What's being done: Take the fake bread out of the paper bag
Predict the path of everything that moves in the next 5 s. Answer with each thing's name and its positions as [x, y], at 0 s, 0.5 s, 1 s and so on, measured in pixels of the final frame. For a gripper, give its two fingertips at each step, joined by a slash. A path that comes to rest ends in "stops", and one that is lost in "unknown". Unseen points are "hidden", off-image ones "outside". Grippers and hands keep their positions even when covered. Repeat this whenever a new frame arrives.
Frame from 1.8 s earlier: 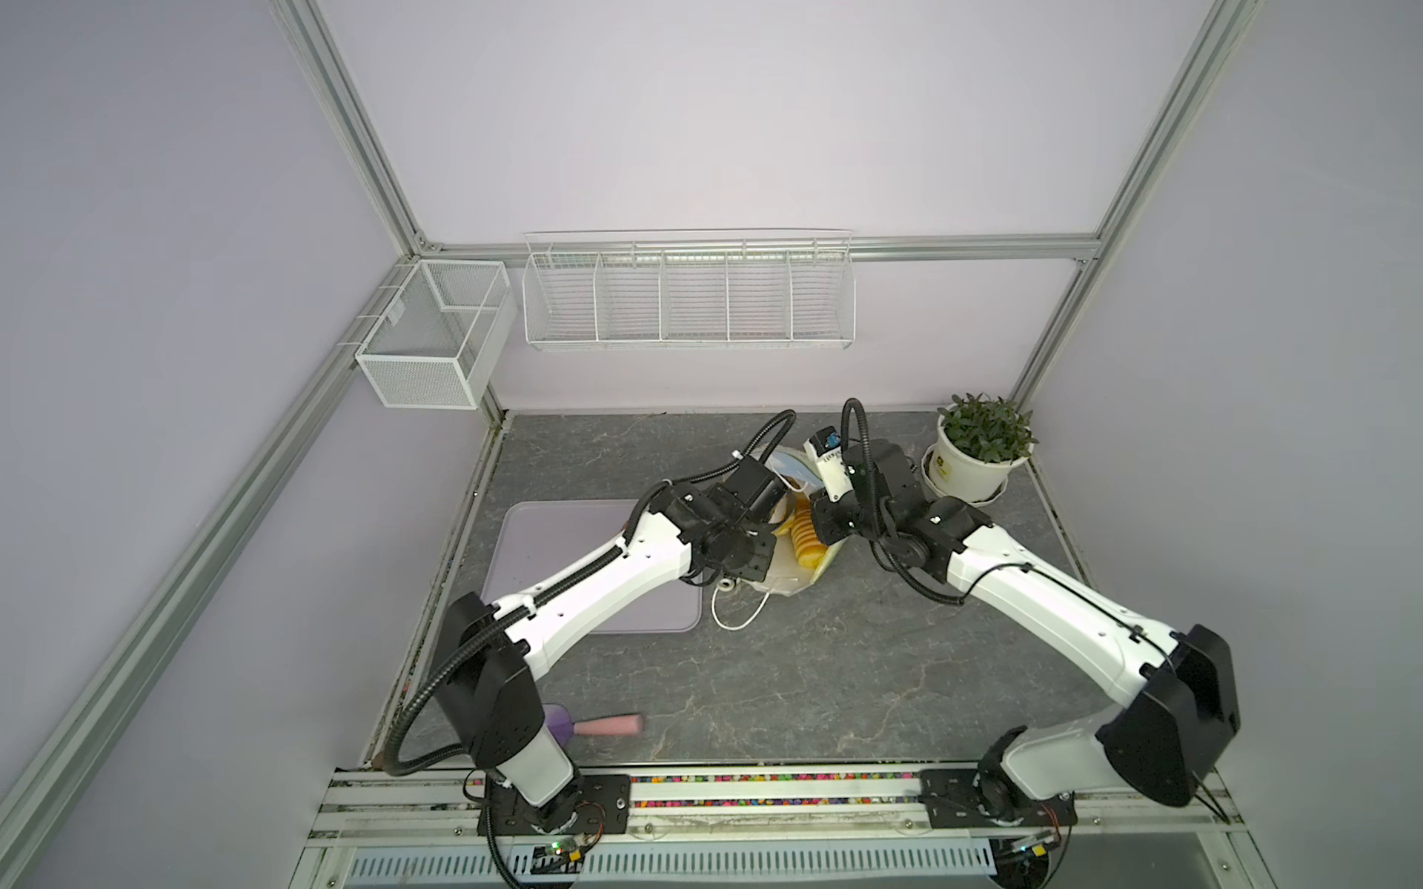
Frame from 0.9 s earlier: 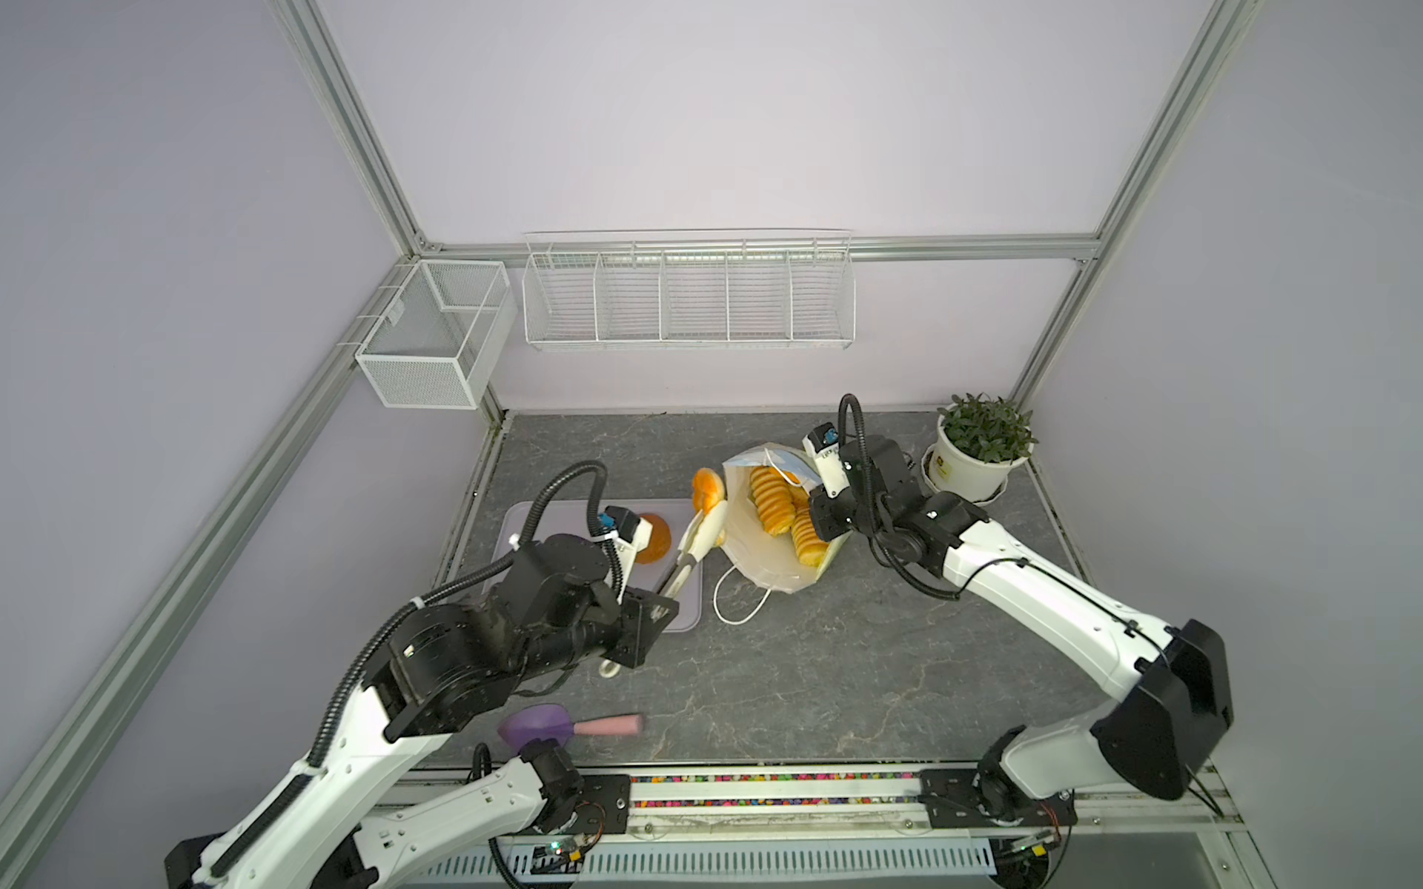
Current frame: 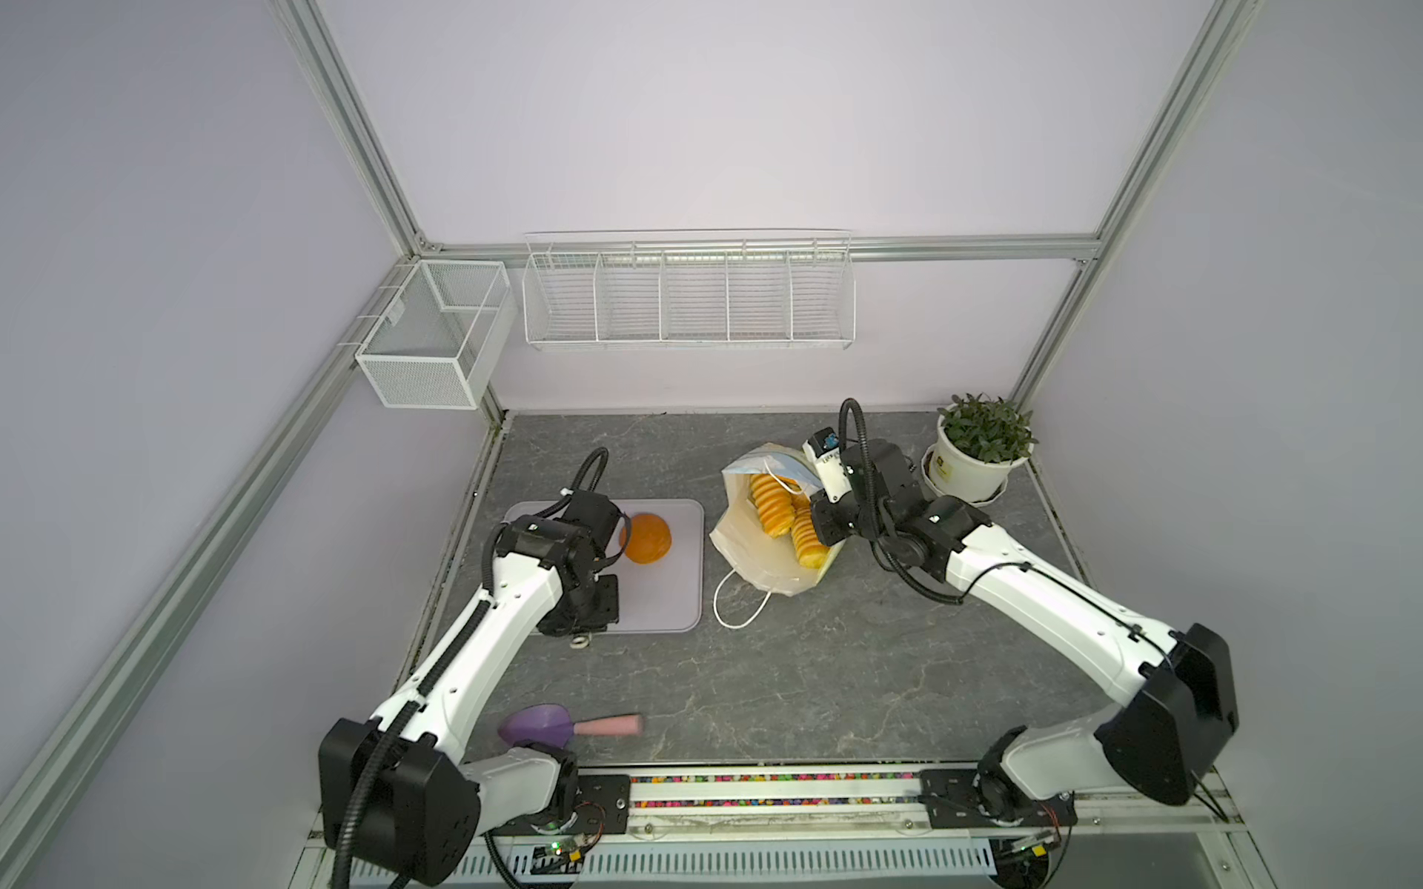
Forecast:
round bun: [645, 538] [648, 537] [672, 531] stops
left gripper: [600, 516]/[611, 518] [612, 521]/[625, 523] [627, 527]/[641, 529] [624, 528]/[645, 530] [621, 519]/[646, 521] [622, 502]/[645, 508] [708, 505]/[725, 512] [758, 493]/[777, 497] [769, 492]/[792, 499] [775, 497]/[800, 507] [784, 495]/[809, 507]

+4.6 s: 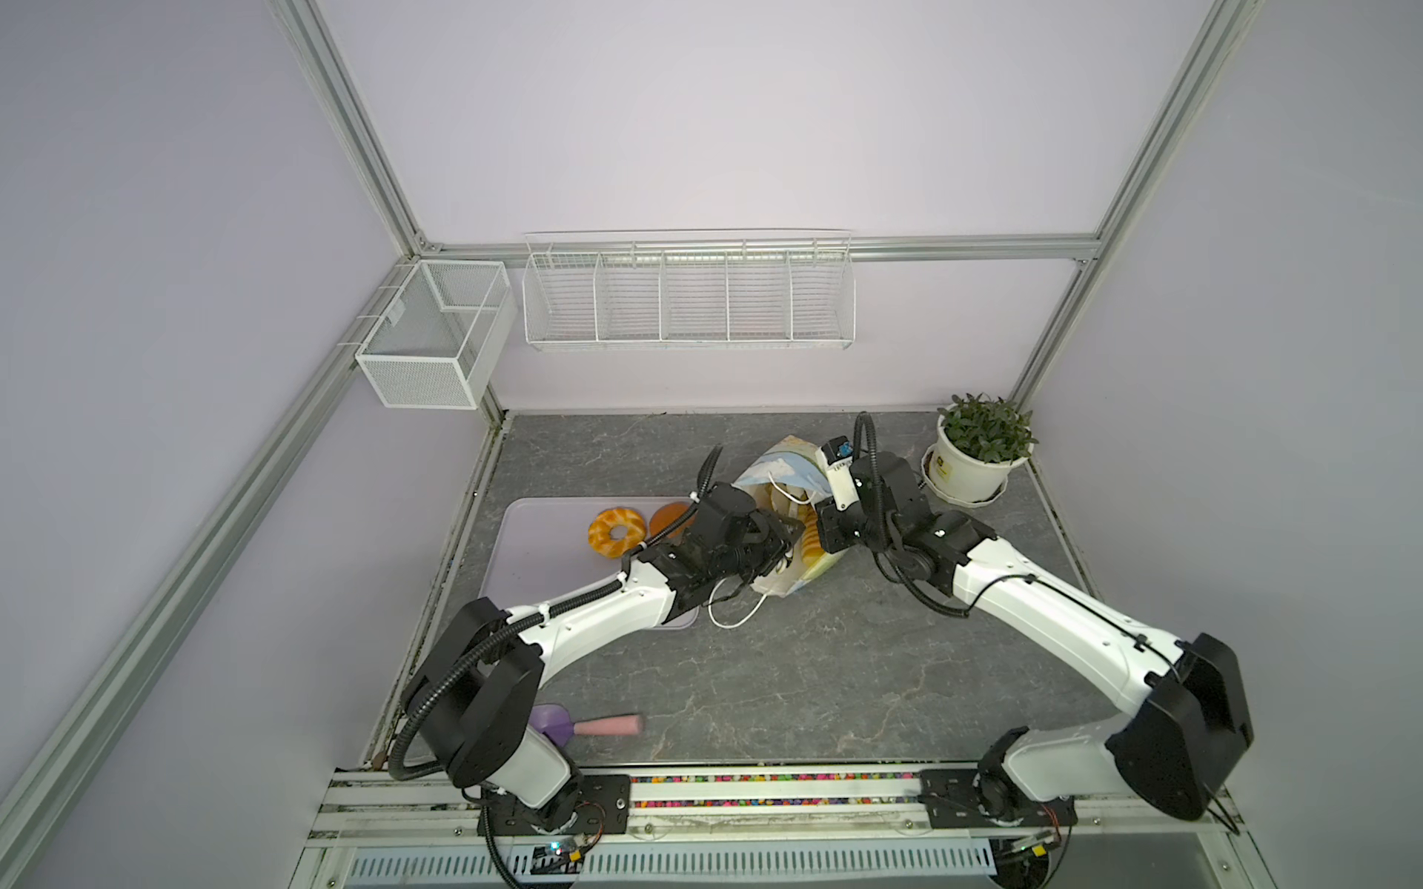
toast slice: hidden hidden hidden hidden [798, 513] [798, 513] [800, 510] [794, 520] [775, 530] [717, 522] [679, 532]
left gripper: [776, 498]/[803, 509] [787, 493]/[812, 507] [794, 493]/[816, 507] [794, 500]/[807, 509] [769, 491]/[778, 496] [763, 502]/[773, 507] [771, 498]/[782, 502] [759, 497]/[769, 502] [737, 498]/[746, 502] [667, 493]/[676, 499] [628, 510]/[637, 516]

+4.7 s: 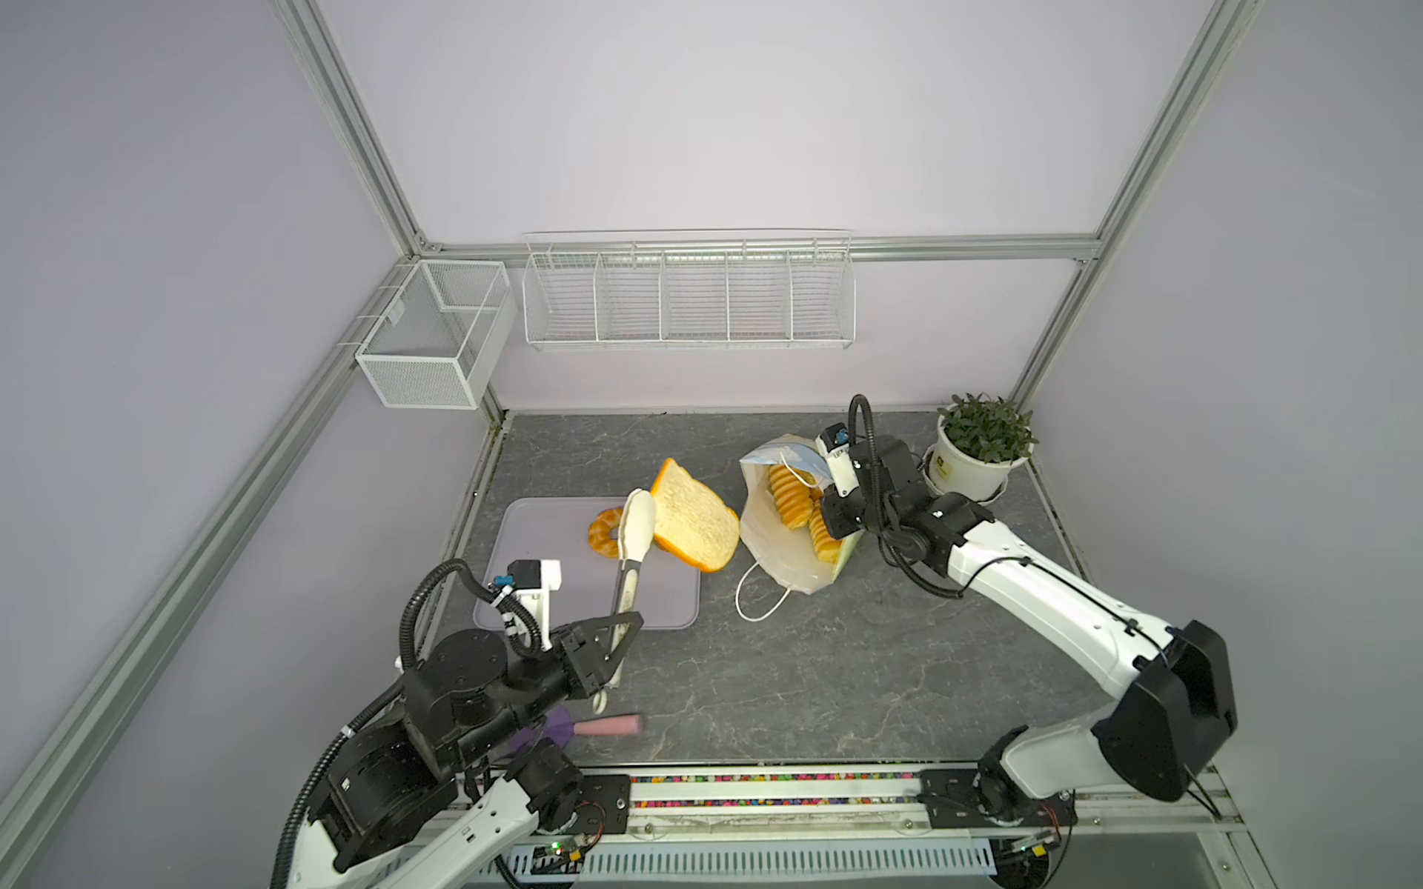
toast slice: [691, 516] [673, 540] [654, 565] [647, 587] [647, 600] [647, 600] [647, 600] hidden [647, 600] stops
left gripper: [636, 491]/[645, 498] [624, 519]/[633, 526] [611, 547]/[620, 553] [602, 578]/[611, 587] [609, 591]/[614, 602] [583, 607]/[605, 580] [600, 566]/[616, 558] [729, 513]/[751, 509] [779, 509]/[808, 502] [775, 502]/[806, 494] [782, 498]/[809, 495]

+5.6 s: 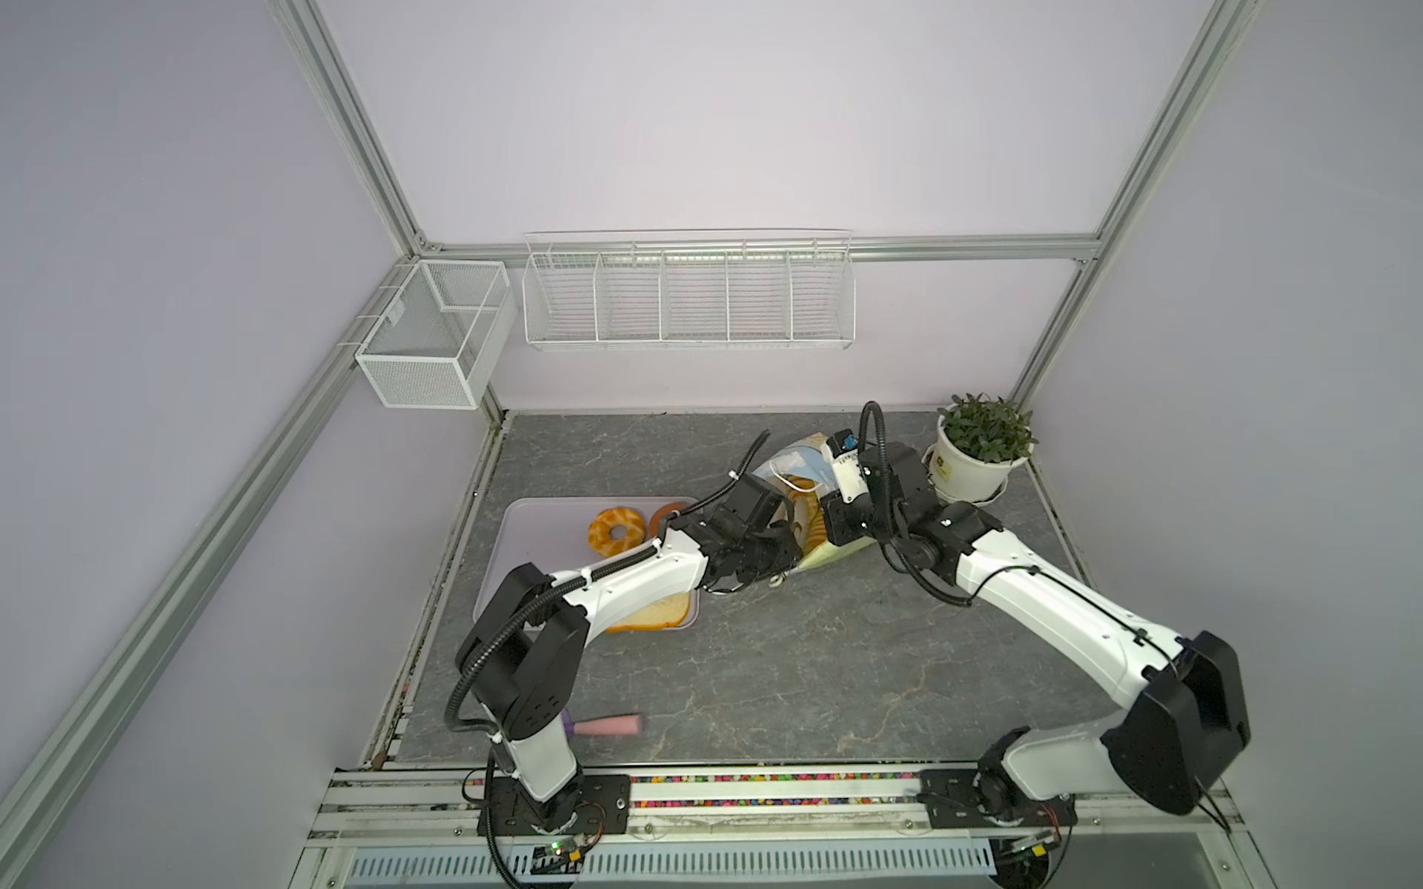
ridged bread roll: [798, 502] [792, 502] [786, 503] [777, 502] [748, 487] [665, 489] [597, 496] [580, 507] [576, 519] [573, 530] [571, 533]
left gripper: [789, 496]/[805, 498] [778, 502]/[794, 502] [767, 514]/[781, 516] [754, 520]/[768, 525] [724, 504]/[739, 509] [647, 502]/[661, 506] [582, 506]/[597, 510] [565, 513]/[582, 517] [562, 522]/[581, 524] [557, 526]/[582, 529] [565, 506]/[591, 507]

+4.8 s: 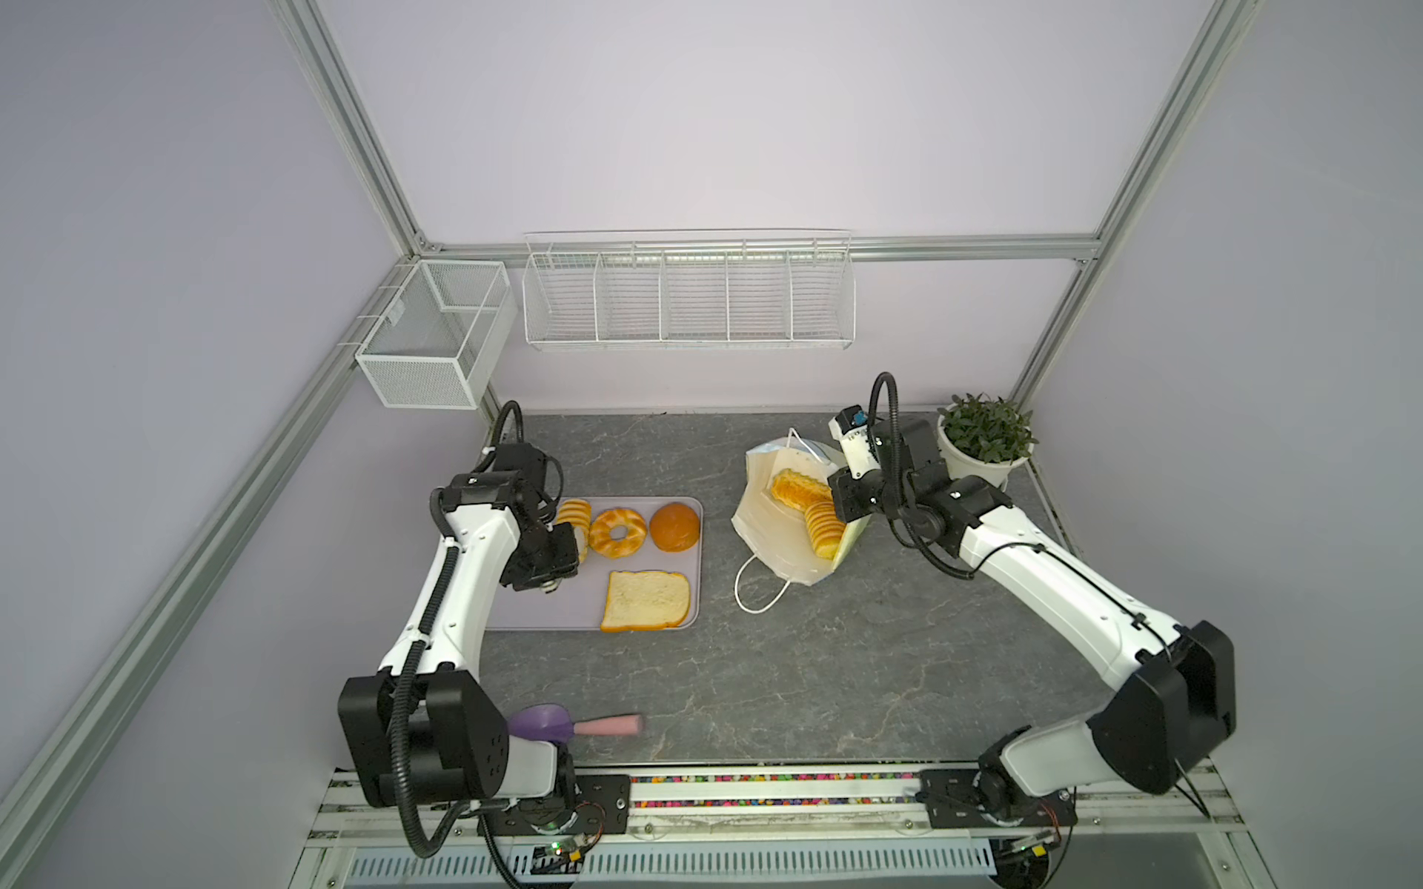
left gripper: [551, 522]/[580, 527] [585, 482]/[607, 478] [714, 493]/[732, 486] [762, 521]/[782, 516] [782, 532]/[799, 531] [793, 532]/[818, 527] [796, 534]/[827, 531] [796, 538]/[829, 539] [798, 540]/[827, 546] [796, 538]/[816, 544] [782, 538]/[800, 540]
right gripper: [829, 478]/[836, 473] [829, 478]/[836, 473] [817, 490]/[823, 486] [823, 495]/[830, 490] [830, 502]/[837, 498] [828, 511]/[835, 507] stops

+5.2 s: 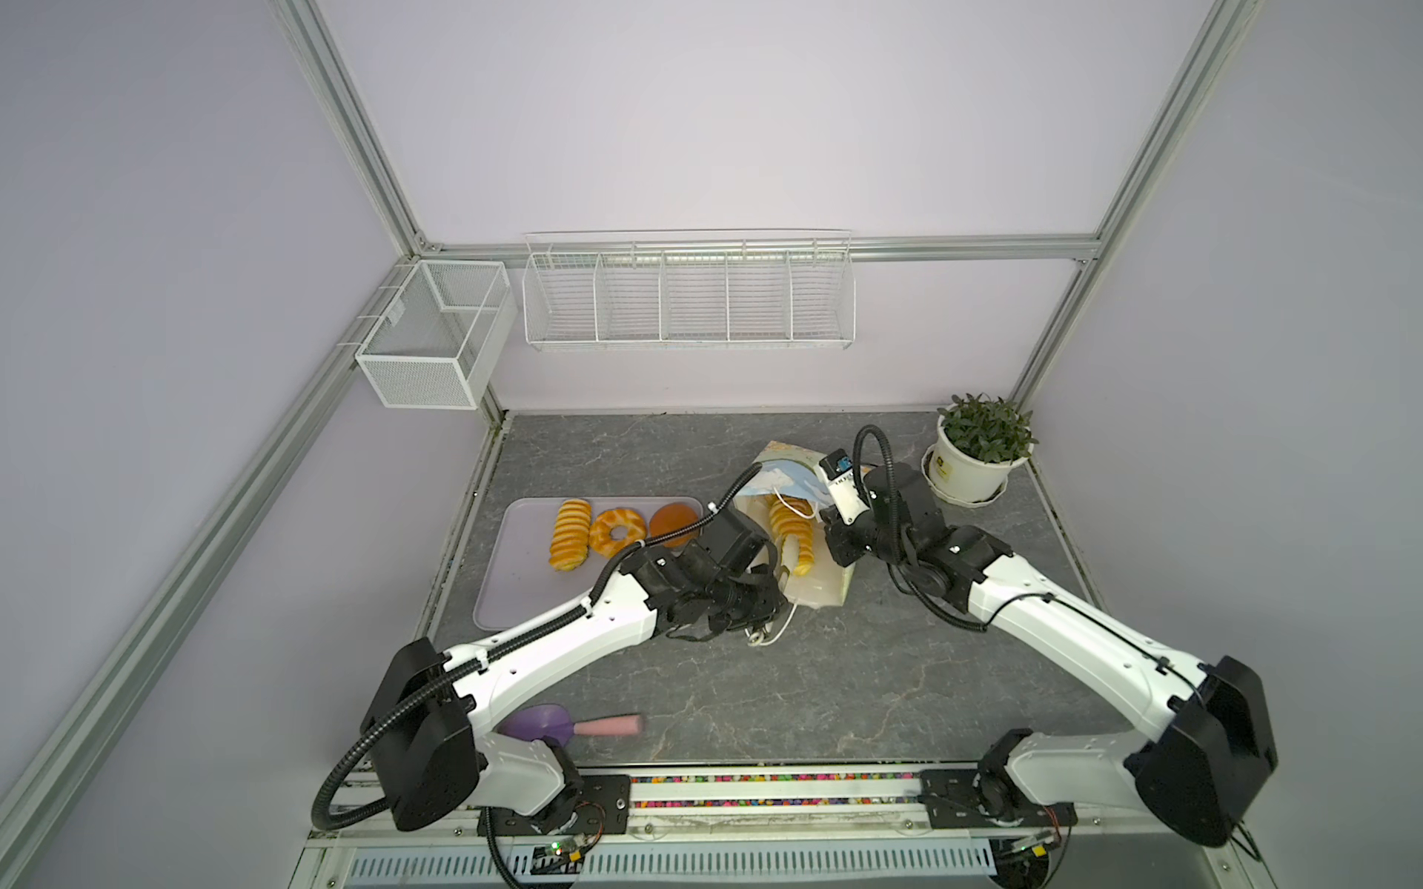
ridged bread roll: [792, 533] [792, 529] [789, 531] [786, 540] [742, 524] [684, 498] [626, 473] [549, 497] [536, 511] [538, 523] [536, 529]
long golden bread: [796, 509] [796, 502] [796, 498] [796, 498] [799, 500] [803, 502] [807, 504] [816, 514] stops
left gripper: [776, 538]/[794, 538] [774, 533]/[792, 536] [774, 533]/[792, 538] [768, 543]/[784, 545] [725, 525]/[741, 527] [668, 498]/[684, 500] [611, 471]/[626, 473] [534, 498]/[549, 500] [521, 513]/[536, 515] [522, 523]/[541, 525] [516, 527]/[545, 529]

